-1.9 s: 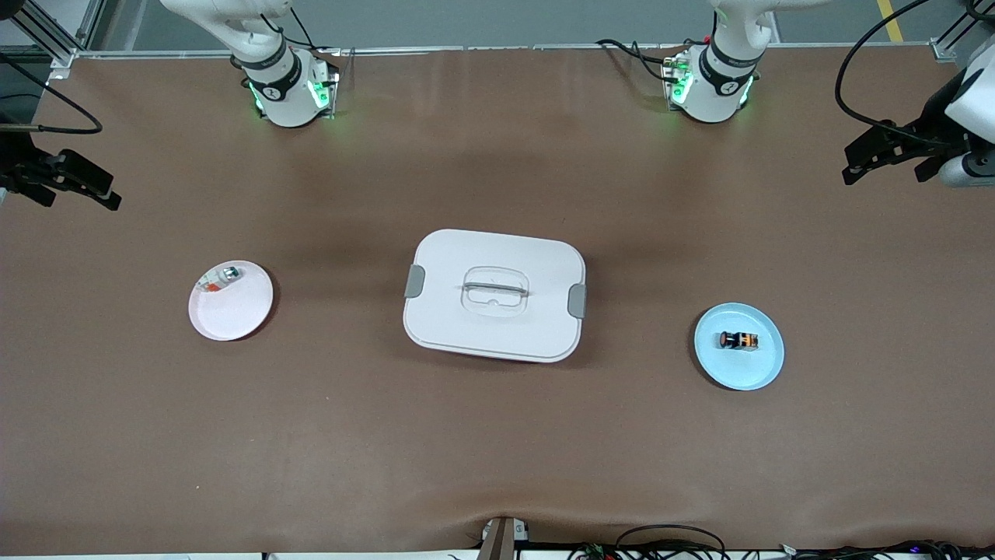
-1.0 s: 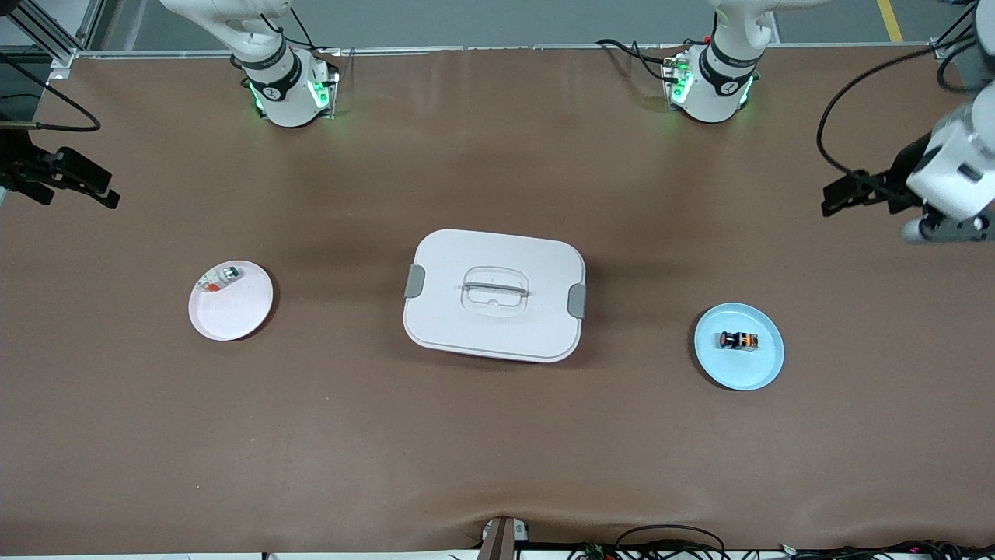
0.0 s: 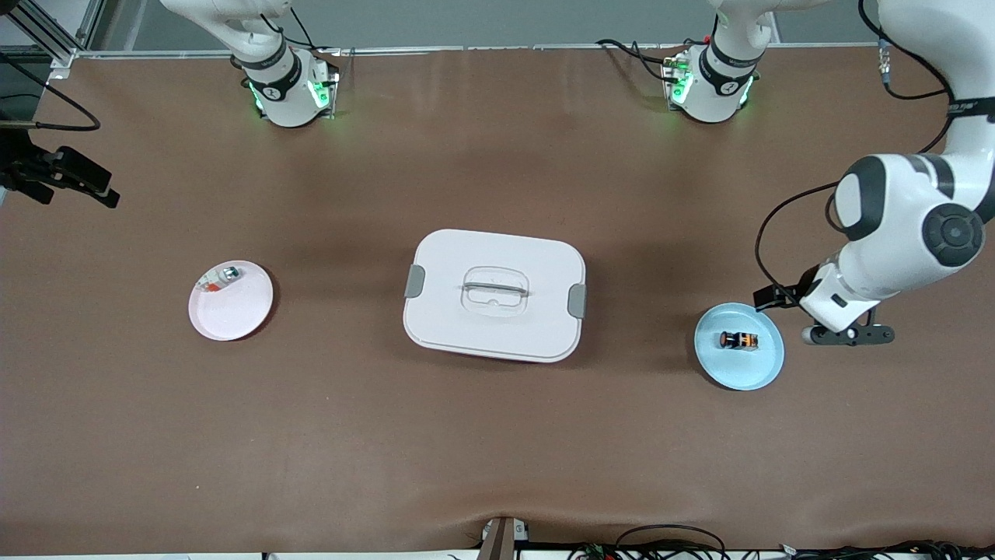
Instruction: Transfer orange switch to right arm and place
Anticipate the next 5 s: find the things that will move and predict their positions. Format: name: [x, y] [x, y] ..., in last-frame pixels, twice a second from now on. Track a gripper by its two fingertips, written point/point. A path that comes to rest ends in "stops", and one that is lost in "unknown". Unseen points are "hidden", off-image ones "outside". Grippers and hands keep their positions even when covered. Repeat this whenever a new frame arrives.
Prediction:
orange and black switch: [738, 341] [738, 341] [738, 341] [738, 341] [739, 340] [745, 338] [725, 330] [667, 319] [591, 298] [516, 286] [460, 270]
robot's left gripper: [760, 308]/[806, 307] [739, 328]/[783, 328] [729, 336]/[771, 336] [722, 339]/[761, 340] [723, 341]/[753, 342] [733, 342]/[766, 343] [716, 332]/[749, 331] [658, 324]/[689, 313] [583, 300]/[611, 281] [505, 291]/[529, 266] [443, 274]/[461, 244]
robot's right gripper: [53, 199]/[114, 202] [53, 199]/[114, 202] [53, 199]/[114, 202] [53, 199]/[114, 202] [54, 199]/[115, 202] [54, 199]/[115, 202] [50, 195]/[110, 199] [42, 191]/[102, 197] [49, 196]/[107, 202] [76, 217]/[130, 223] [97, 232]/[148, 236]

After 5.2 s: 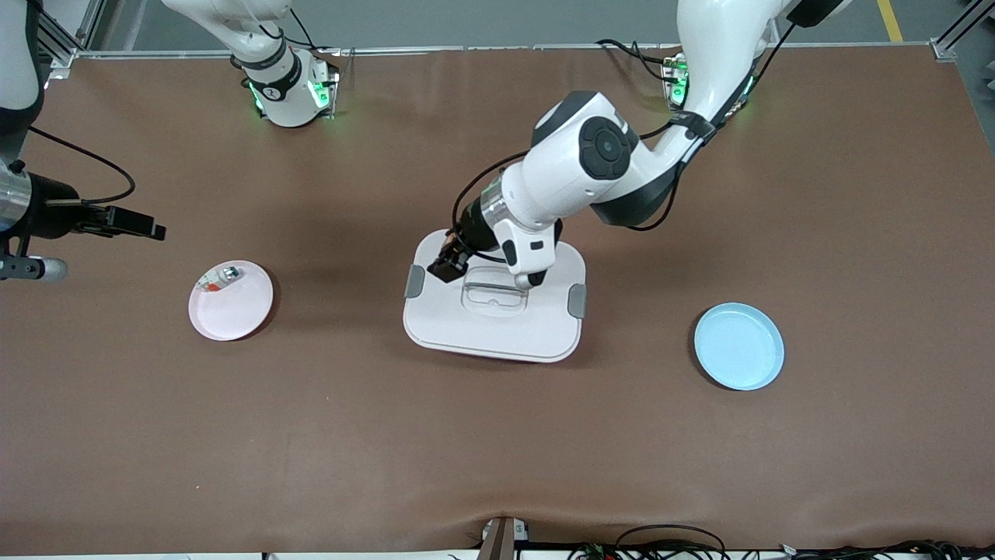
orange and black switch: [443, 264] [418, 243] [412, 237] [406, 231] [400, 226] stops
robot's left gripper: [431, 271]/[447, 239] [405, 254]/[417, 221] [391, 246]/[399, 212] [387, 241]/[393, 206] stops
robot's right gripper: [115, 232]/[162, 234] [209, 241]/[242, 237] [272, 237]/[300, 230] [319, 224]/[346, 213] [352, 223]/[379, 211] [368, 224]/[396, 212] [374, 221]/[403, 209] [380, 221]/[409, 208] [391, 221]/[414, 210] [401, 219]/[414, 213] [401, 219]/[414, 213]

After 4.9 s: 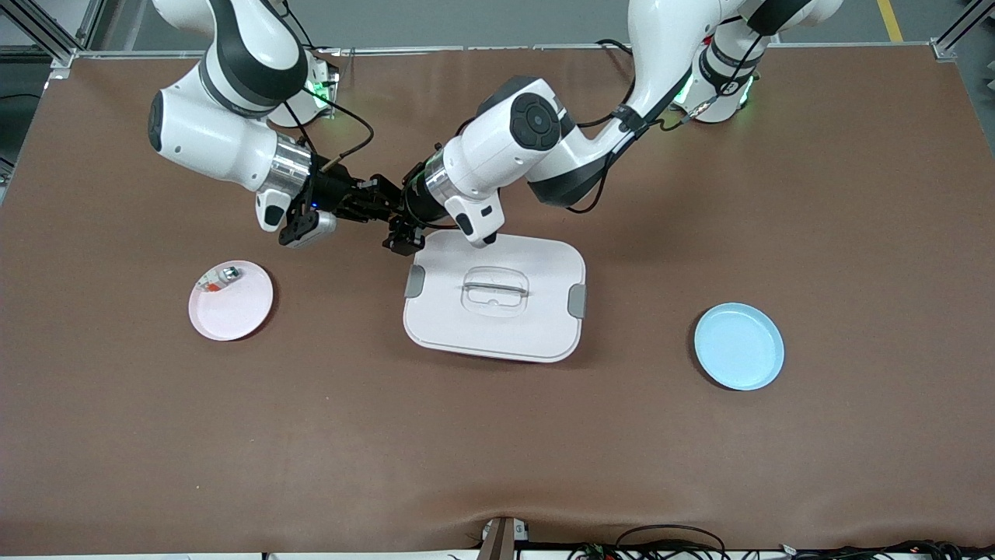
orange and black switch: [400, 224] [396, 226] [367, 243] [323, 246] [285, 249] [257, 253] [246, 265] [236, 276] [229, 287] [229, 294] [230, 301]
robot's left gripper: [386, 245]/[391, 210] [385, 253]/[392, 206] [419, 275]/[430, 229] [505, 297]/[529, 254] [625, 315]/[658, 275] [738, 307]/[777, 271] [796, 279]/[851, 254] [866, 227]/[934, 217] [868, 204]/[939, 199] stops
robot's right gripper: [401, 219]/[414, 213] [398, 223]/[411, 214] [364, 236]/[378, 225] [312, 245]/[326, 231] [273, 252]/[286, 236] [237, 260]/[247, 242] [222, 270]/[232, 252] [205, 283]/[213, 266] [213, 297]/[220, 281] [216, 308]/[223, 291] [215, 312]/[222, 296]

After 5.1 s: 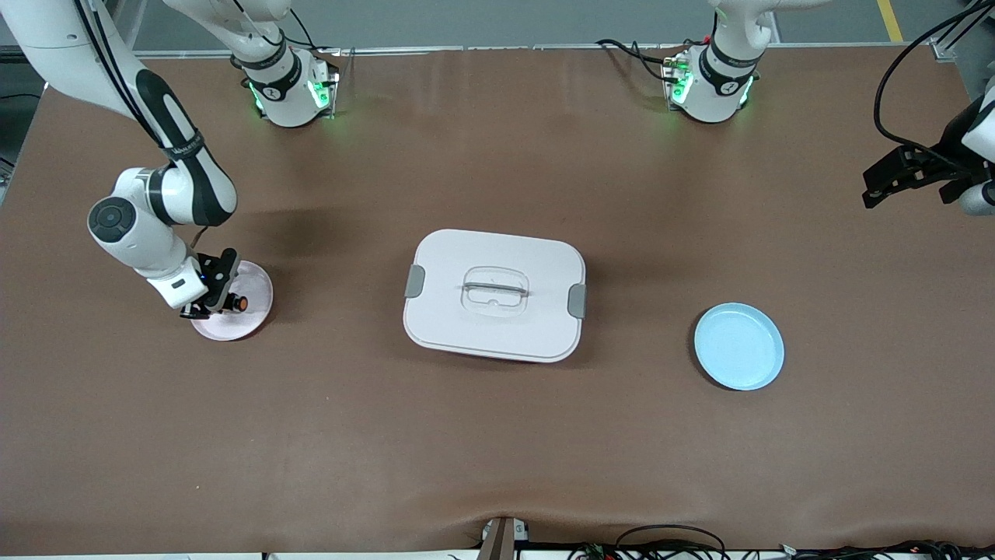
robot's right gripper: [215, 312]/[222, 296] [216, 316]/[222, 300] [215, 318]/[222, 301] [204, 328]/[219, 291] [176, 318]/[197, 279] [121, 292]/[151, 253] [87, 258]/[129, 226] [88, 234]/[136, 214] [115, 230]/[168, 217] [101, 232]/[157, 219] [72, 225]/[132, 229]

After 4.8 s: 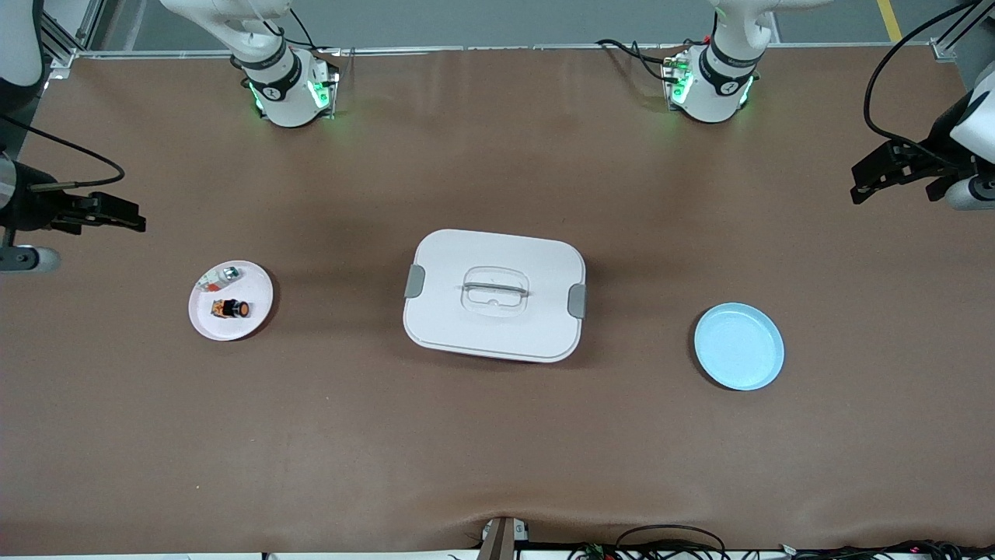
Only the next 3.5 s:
robot's right gripper: [83, 228]/[142, 225] [58, 224]/[120, 229] [52, 221]/[112, 226] [56, 212]/[116, 217] [63, 207]/[123, 211] [66, 201]/[127, 204] [72, 191]/[132, 193] [73, 191]/[132, 193]

